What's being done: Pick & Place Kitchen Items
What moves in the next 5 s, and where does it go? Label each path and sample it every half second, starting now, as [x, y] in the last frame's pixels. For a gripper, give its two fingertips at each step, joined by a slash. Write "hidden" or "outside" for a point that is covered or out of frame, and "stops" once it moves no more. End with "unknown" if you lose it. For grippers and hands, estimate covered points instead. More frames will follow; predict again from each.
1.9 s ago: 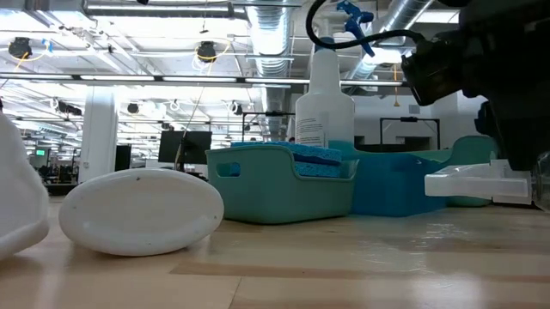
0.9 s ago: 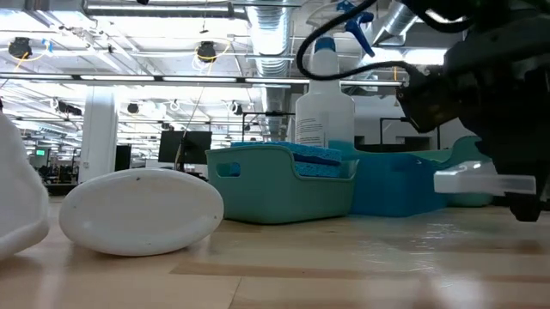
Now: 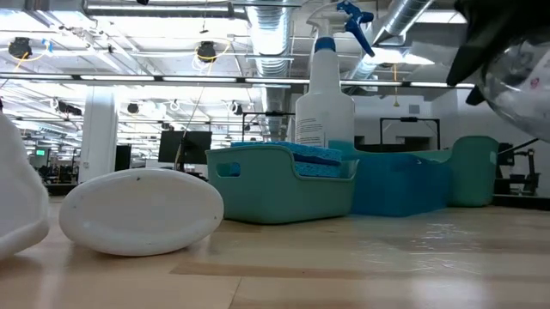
clear spray bottle: [521, 86] [510, 69] [493, 79] [476, 94] [458, 109] [456, 113] stops
robot's right gripper: [450, 90]/[466, 105] [425, 36]/[436, 51] outside/[429, 1] [409, 3]/[417, 18] [402, 4]/[416, 27] outside/[430, 20] outside outside outside outside outside

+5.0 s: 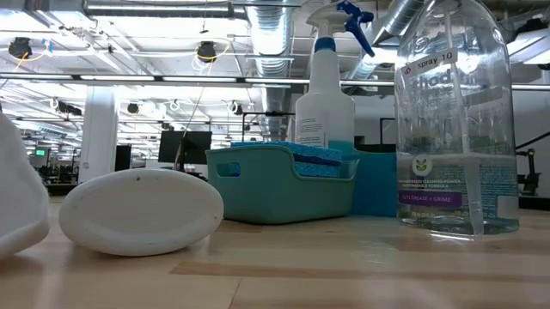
clear spray bottle: [456, 113] [456, 113] [456, 113] [461, 110] [466, 108] [473, 105] [478, 106] [469, 100] [444, 77] [419, 54] [422, 41]
robot's left gripper: outside outside outside outside outside outside outside [194, 8]/[194, 4] [171, 28]/[170, 23] [156, 34]/[154, 30] [139, 16]/[136, 9]
robot's right gripper: outside outside outside outside outside outside outside outside outside/[402, 2] outside outside

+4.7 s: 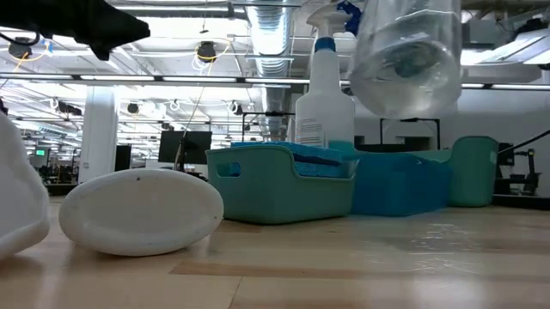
clear spray bottle: [409, 45] [431, 39] [452, 34] [456, 34] [456, 37] [452, 43] [440, 47] [420, 58] [399, 71] [383, 81] [376, 86]
robot's left gripper: [152, 35]/[150, 29] [132, 14]/[128, 7] [135, 18]/[132, 11] [135, 18]/[132, 10] outside stops
robot's right gripper: outside outside outside outside outside outside outside outside [400, 9]/[397, 14] [378, 26]/[375, 31] [364, 29]/[363, 34]

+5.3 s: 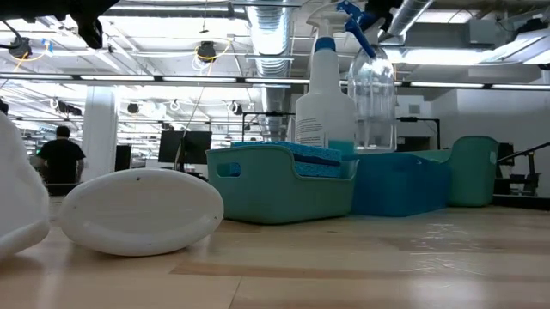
clear spray bottle: [372, 89] [370, 90] [371, 94] [376, 100] [378, 106] [376, 110] [374, 114] [367, 118] [362, 123] [359, 129] [355, 131]
robot's right gripper: [359, 31]/[359, 36] [356, 29]/[357, 34] [356, 30]/[357, 35] [355, 46]/[356, 51] [364, 44]/[361, 48] [363, 44]/[360, 48] [362, 56]/[358, 60] [357, 57]/[354, 61] [352, 54]/[348, 59] [345, 62]/[341, 66] [341, 67]/[338, 70]

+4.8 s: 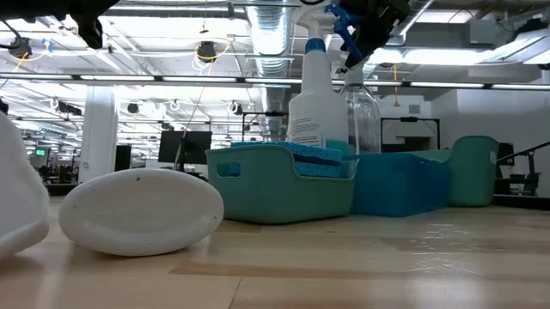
robot's right gripper: [345, 65]/[342, 69] [340, 75]/[337, 79] [346, 79]/[341, 88] [364, 63]/[359, 74] [396, 26]/[394, 42] outside/[438, 4] outside outside outside outside outside

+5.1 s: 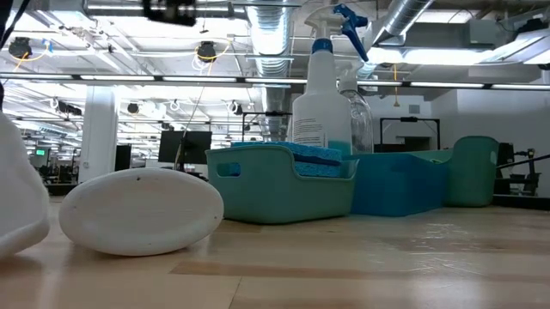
white paper towel: [15, 191] [15, 191] [15, 191] [16, 191] [15, 194] [17, 192] [42, 131] [76, 67] [78, 100] [98, 95] [133, 86]

